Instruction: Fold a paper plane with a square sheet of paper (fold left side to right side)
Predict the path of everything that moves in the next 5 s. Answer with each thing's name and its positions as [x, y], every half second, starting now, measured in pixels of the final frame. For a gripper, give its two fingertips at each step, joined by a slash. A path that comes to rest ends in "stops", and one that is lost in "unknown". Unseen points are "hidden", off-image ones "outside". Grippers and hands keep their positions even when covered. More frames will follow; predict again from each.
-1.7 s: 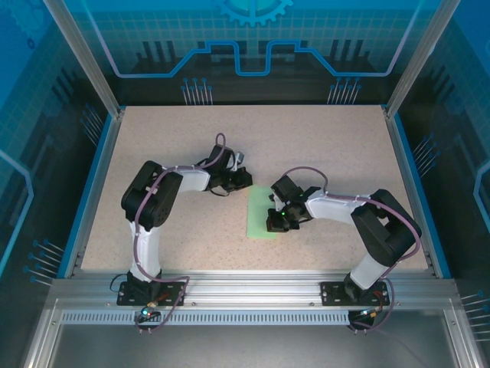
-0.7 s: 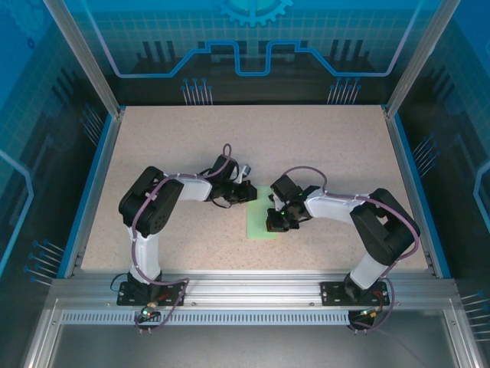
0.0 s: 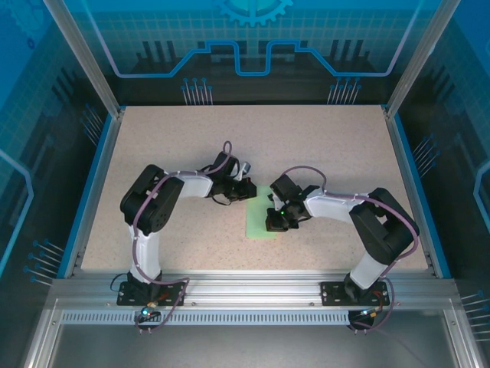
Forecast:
robot's left gripper: [255, 195]/[256, 194] [251, 187]/[252, 186] [242, 174]/[245, 173] [245, 190]/[249, 189] [247, 205]/[251, 204] [248, 204]/[252, 203] [249, 204]/[253, 203] [248, 203]/[256, 201] [243, 197]/[255, 201] [260, 224]/[275, 240] [262, 220]/[279, 239]
robot's right gripper: [270, 231]/[270, 231] [270, 231]/[270, 231] [268, 229]/[270, 230] [266, 214]/[279, 213] [272, 214]/[289, 216] [268, 216]/[281, 220] [266, 217]/[278, 222] [266, 214]/[276, 219] [264, 202]/[272, 207] [263, 194]/[270, 198] [263, 194]/[270, 198]

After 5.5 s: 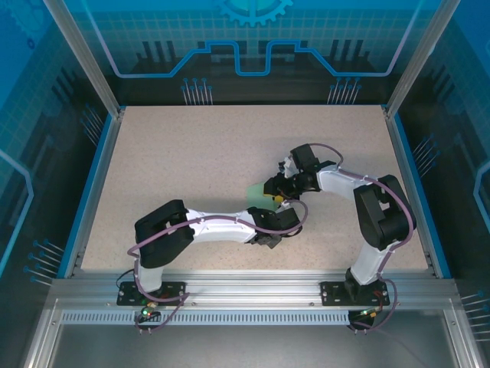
robot's left gripper: [265, 221]/[274, 232] [269, 224]/[270, 225] [265, 223]/[265, 224] [262, 222]/[262, 222] [263, 218]/[264, 218] [259, 219]/[259, 219] [255, 216]/[255, 216] stops
robot's right gripper: [263, 194]/[271, 198] [265, 196]/[273, 200] [274, 184]/[284, 187] [286, 220]/[289, 221] [276, 233]/[277, 233] stops

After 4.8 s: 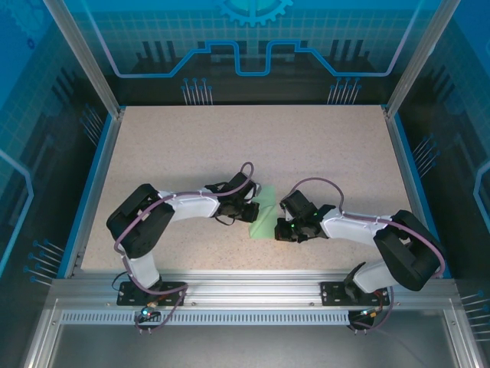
robot's right gripper: [278, 236]/[278, 236] [278, 236]/[278, 236] [278, 236]/[278, 236] [278, 236]/[278, 236] [278, 236]/[278, 236] [278, 236]/[278, 236] [277, 234]/[277, 234] [271, 217]/[271, 217] [264, 211]/[264, 211] [264, 214]/[264, 214] [265, 215]/[265, 215]

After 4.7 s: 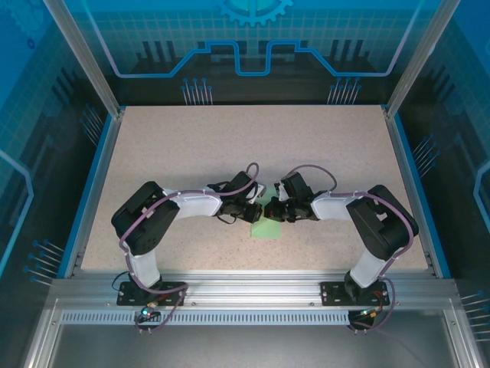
robot's left gripper: [257, 216]/[258, 216] [253, 214]/[258, 216] [249, 217]/[255, 219] [257, 231]/[262, 231] [255, 232]/[259, 233] stops
robot's right gripper: [265, 215]/[265, 215] [265, 215]/[265, 215] [265, 215]/[265, 215] [265, 215]/[265, 215] [265, 215]/[265, 215] [265, 215]/[265, 215] [262, 223]/[262, 223] [260, 226]/[260, 226] [261, 226]/[261, 226] [265, 222]/[265, 222] [271, 215]/[271, 215]

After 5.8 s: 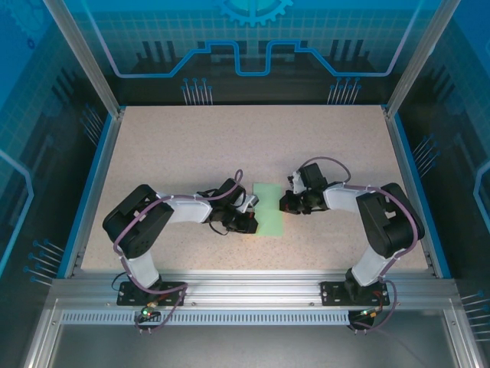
light green paper: [268, 209] [267, 209] [267, 209] [265, 210] [265, 210] [265, 209] [265, 209] [265, 209] [265, 208] [265, 206] [262, 198]
robot's left gripper: [256, 232]/[256, 232] [256, 232]/[256, 232] [256, 232]/[256, 232] [253, 234]/[253, 234] [248, 239]/[248, 239] [242, 217]/[251, 216] [255, 208]/[259, 208] [253, 208]/[254, 208] [253, 208]/[254, 208] [242, 203]/[254, 202] [223, 205]/[242, 202]
robot's right gripper: [280, 208]/[280, 208] [285, 201]/[285, 201] [268, 215]/[268, 215] [267, 216]/[267, 216] [267, 216]/[267, 216] [267, 201]/[277, 201] [281, 217]/[298, 217] [271, 218]/[289, 222] [262, 210]/[275, 213] [262, 210]/[266, 211] [263, 190]/[263, 190]

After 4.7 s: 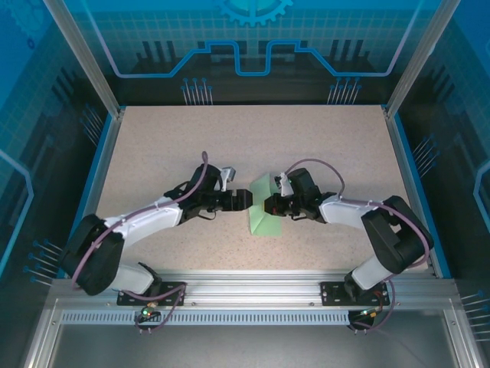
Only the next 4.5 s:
light green paper: [265, 205] [261, 192] [257, 179] [249, 175] [247, 176] [252, 187] [251, 196] [249, 204] [247, 212] [252, 213]
robot's left gripper: [234, 201]/[252, 200] [226, 197]/[242, 195] [234, 194]/[245, 194] [241, 190]/[247, 191] [242, 189]/[244, 190] [245, 197]/[246, 197] [241, 200]/[242, 201] [235, 215]/[235, 215] [250, 219]/[253, 222] [257, 214]/[269, 219]
robot's right gripper: [263, 207]/[263, 207] [266, 182]/[266, 182] [264, 181]/[264, 181] [253, 182]/[253, 182] [252, 182]/[253, 182] [274, 188]/[286, 185] [317, 206]/[345, 208] [323, 209]/[351, 213] [320, 212]/[349, 216] [309, 216]/[335, 220]

